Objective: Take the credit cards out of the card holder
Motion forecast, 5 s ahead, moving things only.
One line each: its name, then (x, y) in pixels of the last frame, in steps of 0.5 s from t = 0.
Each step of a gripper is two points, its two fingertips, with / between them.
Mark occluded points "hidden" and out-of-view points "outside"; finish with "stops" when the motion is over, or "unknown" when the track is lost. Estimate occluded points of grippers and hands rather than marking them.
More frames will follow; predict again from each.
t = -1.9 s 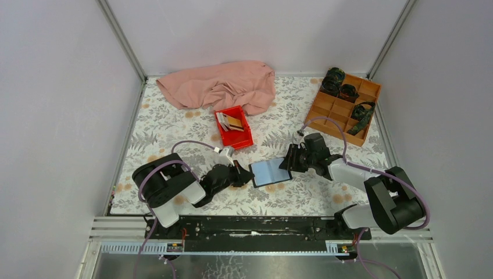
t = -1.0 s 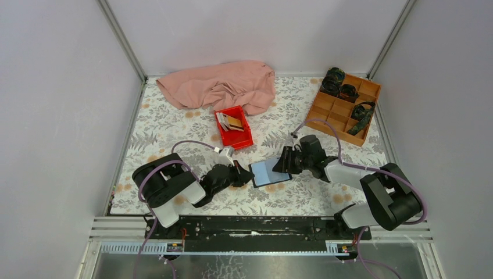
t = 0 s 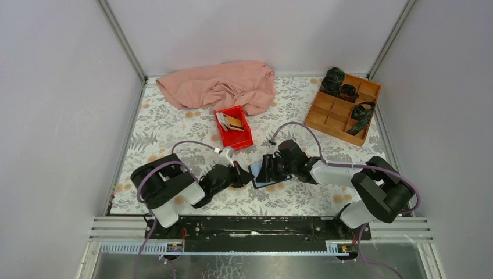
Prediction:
black card holder with blue sleeves: (270, 173) (259, 172) (259, 172) (259, 172) (258, 172) (259, 172) (258, 172) (257, 172) stops
robot's left gripper: (254, 175)/(254, 175) (242, 176)/(242, 176) (241, 178)/(241, 178) (245, 177)/(245, 177) (250, 176)/(257, 175) (258, 170)/(263, 169) (257, 172)/(261, 170) (254, 170)/(260, 168) (256, 169)/(262, 167) (259, 169)/(265, 167) (255, 166)/(261, 164)
robot's right gripper: (256, 180)/(264, 179) (264, 163)/(271, 163) (272, 162)/(279, 162) (275, 174)/(281, 174) (275, 171)/(281, 171) (275, 168)/(280, 168) (273, 167)/(278, 166) (271, 167)/(275, 167) stops

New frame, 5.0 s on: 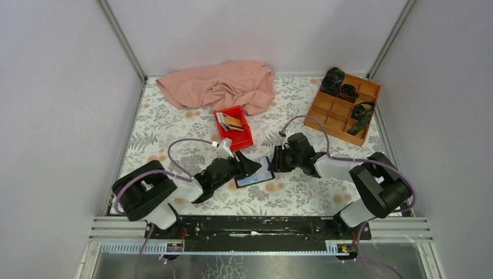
white credit card: (262, 170) (262, 170) (261, 170) (260, 170) (259, 170) (259, 170) (258, 170) (257, 170) (256, 170) (255, 170) (252, 171)
robot's left gripper: (255, 166)/(260, 164) (253, 169)/(259, 167) (254, 169)/(261, 167) (257, 170)/(263, 168) (248, 169)/(253, 167) (249, 172)/(250, 172) (248, 172)/(249, 172) (249, 172)/(250, 172) (249, 173)/(250, 172) (247, 174)/(248, 174) (245, 174)/(249, 173)
robot's right gripper: (269, 169)/(273, 168) (269, 169)/(273, 168) (268, 169)/(272, 169) (267, 169)/(270, 169) (268, 171)/(272, 170) (266, 174)/(272, 173) (267, 173)/(269, 173) (265, 174)/(267, 174) (264, 174)/(264, 174) stops

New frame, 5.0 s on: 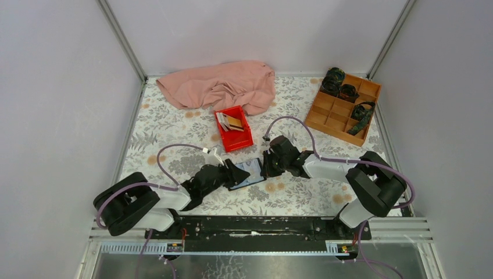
white credit card: (252, 171) (251, 170) (251, 170) (251, 169) (251, 169) (251, 168) (250, 169) (248, 170) (246, 171) (244, 173) (240, 174)
robot's left gripper: (245, 174)/(249, 173) (244, 177)/(249, 175) (246, 175)/(249, 173) (247, 174)/(249, 173) (251, 171)/(253, 170) (255, 170)/(255, 169) (253, 172)/(254, 172) (251, 172)/(251, 172) (247, 173)/(248, 173) (244, 175)/(245, 174) (242, 175)/(243, 175)

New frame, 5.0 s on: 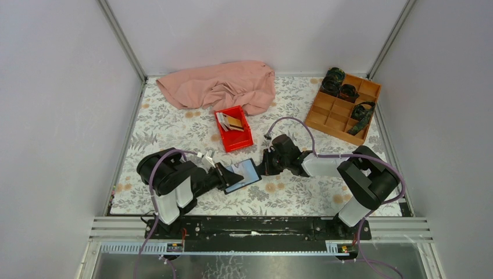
black card holder with blue sleeves: (240, 176) (240, 173) (247, 169) (250, 169) stops
white credit card: (240, 174) (240, 173) (240, 169) (243, 169) (247, 169) (250, 169) (252, 174) (249, 174) (240, 151) (230, 132) (228, 124)
robot's left gripper: (242, 175)/(243, 175) (242, 175)/(242, 175) (241, 173)/(241, 173) (242, 177)/(242, 177) (248, 174)/(248, 174) (253, 174)/(253, 174) (253, 173)/(253, 174) (253, 174)/(253, 174) (245, 152)/(245, 152) (221, 127)/(221, 127) (224, 114)/(224, 114)
robot's right gripper: (259, 173)/(259, 173) (259, 172)/(259, 172) (267, 168)/(267, 168) (268, 161)/(273, 160) (260, 164)/(263, 162) (257, 168)/(257, 168) (258, 175)/(258, 175) (258, 182)/(258, 182) (261, 167)/(268, 162) (267, 167)/(274, 163) (267, 169)/(275, 165)

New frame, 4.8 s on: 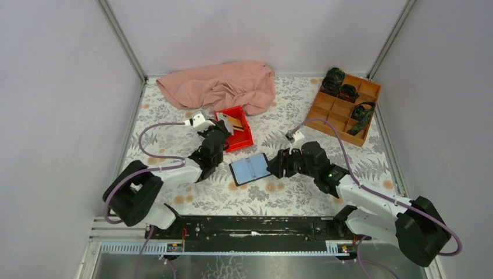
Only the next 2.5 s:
robot's left gripper: (221, 120)/(221, 120) (222, 113)/(222, 113) (221, 114)/(225, 112) (215, 113)/(228, 105) (203, 134)/(218, 126) (194, 147)/(209, 139)

